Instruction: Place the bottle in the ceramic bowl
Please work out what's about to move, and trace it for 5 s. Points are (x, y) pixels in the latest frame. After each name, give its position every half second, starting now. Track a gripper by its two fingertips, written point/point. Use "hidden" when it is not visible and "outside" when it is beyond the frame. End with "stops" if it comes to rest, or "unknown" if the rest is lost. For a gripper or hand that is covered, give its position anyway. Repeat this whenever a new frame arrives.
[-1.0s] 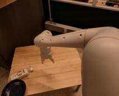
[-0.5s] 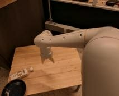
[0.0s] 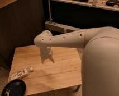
robot's right gripper: (42, 62)/(53, 61) (42, 62)/(53, 61) (42, 62)/(53, 61) (42, 62)/(53, 61) (40, 65)/(51, 60) (40, 68)/(48, 59) (40, 68)/(46, 59) (40, 68)/(41, 57) (40, 67)/(38, 56) (35, 68)/(29, 58) (34, 69)/(27, 60)

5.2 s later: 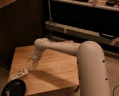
white labeled plastic bottle: (21, 74) (21, 74) (21, 74) (21, 74) (20, 74) (17, 72) (15, 76) (14, 84) (13, 88) (13, 89) (13, 89)
robot's right gripper: (33, 69)/(27, 61) (30, 73)/(23, 65) (28, 75)/(22, 67) (26, 76)/(20, 69) (23, 73)/(22, 71) (21, 68)/(21, 67) (19, 71)/(18, 70) (18, 79)/(18, 78) (16, 83)/(15, 83) (17, 85)/(13, 84) (17, 85)/(12, 84)

